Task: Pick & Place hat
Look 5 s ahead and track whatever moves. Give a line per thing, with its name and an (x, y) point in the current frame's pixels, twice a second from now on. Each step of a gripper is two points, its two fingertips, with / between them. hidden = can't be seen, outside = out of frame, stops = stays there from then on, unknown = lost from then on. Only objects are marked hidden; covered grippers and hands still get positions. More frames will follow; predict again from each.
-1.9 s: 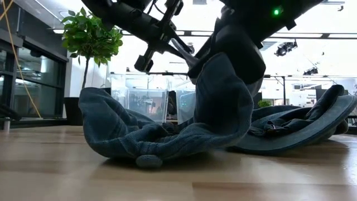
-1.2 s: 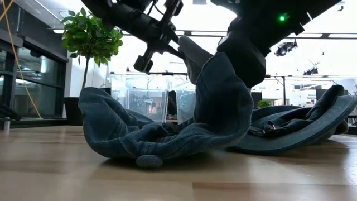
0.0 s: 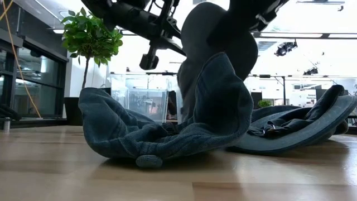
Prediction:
gray baseball cap: (216, 63) (215, 59) (218, 48) (228, 25) (222, 12) (207, 1) (204, 9) (201, 6) (203, 0) hidden (184, 0)
blue denim cap with buckle: (296, 124) (298, 124) (303, 124) stops
robot's left gripper: (197, 33)/(197, 33) (205, 12)/(206, 5) outside outside outside outside outside/(191, 7) outside outside outside outside
robot's right gripper: (209, 40)/(209, 40) (218, 43)/(218, 43) (224, 13)/(224, 14) outside outside outside outside outside outside outside outside

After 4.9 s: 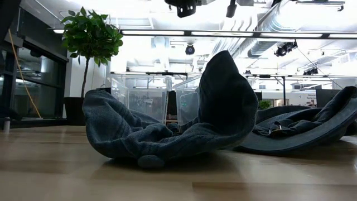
gray baseball cap: (184, 0) hidden hidden (201, 3) (200, 2) (198, 1) (196, 1) (195, 2) (196, 5) (197, 14) (197, 41)
robot's left gripper: outside outside outside outside outside outside outside outside stops

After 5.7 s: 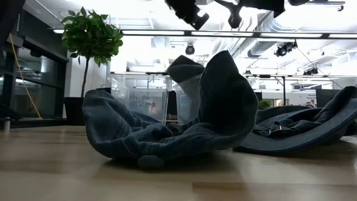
gray baseball cap: (196, 79) (196, 79) (196, 79) (196, 79) (196, 79) (196, 79) (195, 79) (194, 70) (195, 58) (197, 55) (204, 63)
robot's left gripper: (197, 14)/(197, 14) (190, 10)/(190, 10) (186, 20)/(186, 20) (182, 26)/(182, 26) (170, 20)/(170, 20) (168, 12)/(168, 12) (169, 9)/(169, 9) (169, 9)/(169, 9) (173, 4)/(173, 4) (170, 8)/(170, 8) (171, 19)/(171, 19)
robot's right gripper: outside (218, 9)/(216, 21) (208, 60)/(208, 62) (200, 51)/(201, 53) (203, 71)/(200, 73) (201, 81)/(197, 81) (199, 85)/(198, 85) (202, 71)/(202, 71) (216, 45)/(216, 45) (222, 43)/(222, 43) (228, 57)/(228, 57)

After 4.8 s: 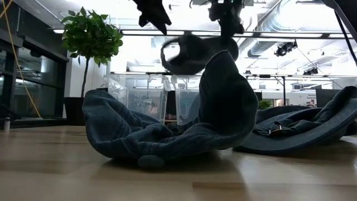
gray baseball cap: (199, 54) (213, 77) (206, 93) (205, 94) (205, 94) (205, 94) (205, 94) (205, 94) (205, 89) (204, 93) (203, 99)
robot's left gripper: (171, 17)/(171, 17) (173, 20)/(173, 20) (172, 21)/(172, 21) (171, 22)/(171, 22) stops
robot's right gripper: (223, 47)/(223, 47) (233, 66)/(233, 66) (216, 64)/(219, 64) (220, 53)/(223, 54) (220, 59)/(222, 62) (215, 64)/(216, 66) (216, 66)/(220, 65) (215, 76)/(218, 75) (214, 61)/(214, 61) (221, 55)/(222, 55) (208, 71)/(208, 71)

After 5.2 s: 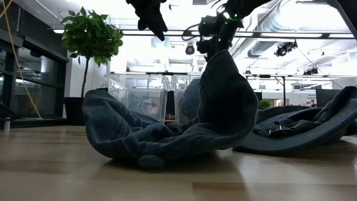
blue denim cap with buckle: (303, 124) (303, 124) (303, 124) (303, 124) (303, 124) (303, 124) (304, 125) (304, 125) (305, 126) (310, 128) (318, 132)
robot's left gripper: (167, 25)/(167, 25) (168, 24)/(168, 24) (167, 24)/(167, 24) (166, 26)/(166, 26) (174, 43)/(174, 43) (188, 22)/(188, 22) (212, 18)/(212, 18) (241, 14)/(241, 14) (250, 9)/(250, 9) (253, 10)/(253, 10) (259, 10)/(259, 10)
robot's right gripper: (206, 80)/(206, 81) (205, 84)/(207, 85) (203, 73)/(208, 76) (221, 40)/(224, 45) (273, 29)/(270, 37) (328, 66)/(314, 74) outside/(342, 96) outside/(331, 106) (343, 128)/(325, 114) (337, 125)/(324, 114) (337, 115)/(336, 115)

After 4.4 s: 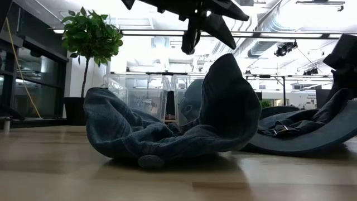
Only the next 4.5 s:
black baseball cap: (306, 120) (310, 120) (293, 89) (276, 58) (250, 29) (222, 12) (204, 9) (208, 9) (201, 9) (194, 8)
blue denim cap with buckle: (308, 127) (317, 131) (320, 133) (324, 135) stops
robot's left gripper: (251, 5)/(251, 5) (257, 17)/(257, 17) (259, 5)/(259, 5) outside outside outside outside outside outside outside
robot's right gripper: (337, 125)/(322, 112) (336, 120)/(335, 119) (334, 74)/(334, 74) (328, 21)/(328, 21) outside outside outside outside outside outside

